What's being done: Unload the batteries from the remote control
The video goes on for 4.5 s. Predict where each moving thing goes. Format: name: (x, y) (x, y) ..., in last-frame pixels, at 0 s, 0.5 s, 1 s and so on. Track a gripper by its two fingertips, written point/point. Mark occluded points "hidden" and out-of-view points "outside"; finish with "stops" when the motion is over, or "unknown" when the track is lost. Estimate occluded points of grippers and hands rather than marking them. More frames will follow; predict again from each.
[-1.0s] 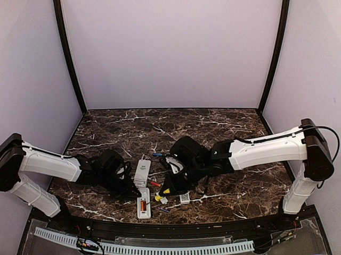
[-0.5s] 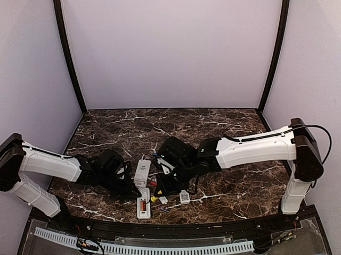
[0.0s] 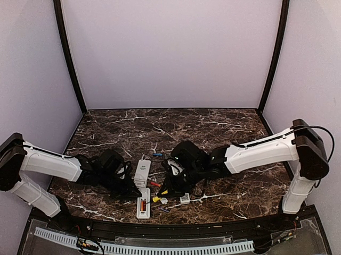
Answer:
yellow-handled screwdriver: (158, 198) (158, 199) (159, 201) (160, 200) (165, 193) (194, 165) (196, 169) (198, 174) (193, 177) (193, 177)
orange battery: (142, 205) (139, 211) (136, 216) (133, 222) (129, 228) stops
robot's left gripper: (137, 197)/(141, 196) (138, 197)/(141, 196) (138, 197)/(141, 195) (138, 197)/(141, 195) (135, 196)/(146, 191) (117, 162)/(132, 156) (86, 116)/(100, 110) (79, 115)/(94, 110) (78, 116)/(94, 109) (72, 135)/(87, 127)
robot's right gripper: (160, 196)/(162, 196) (162, 197)/(163, 198) (162, 198)/(163, 198) (159, 199)/(160, 199) (163, 193)/(165, 193) (197, 162)/(199, 163) (207, 161)/(209, 161) (201, 160)/(210, 162) (205, 149)/(224, 150) (252, 120)/(269, 125)

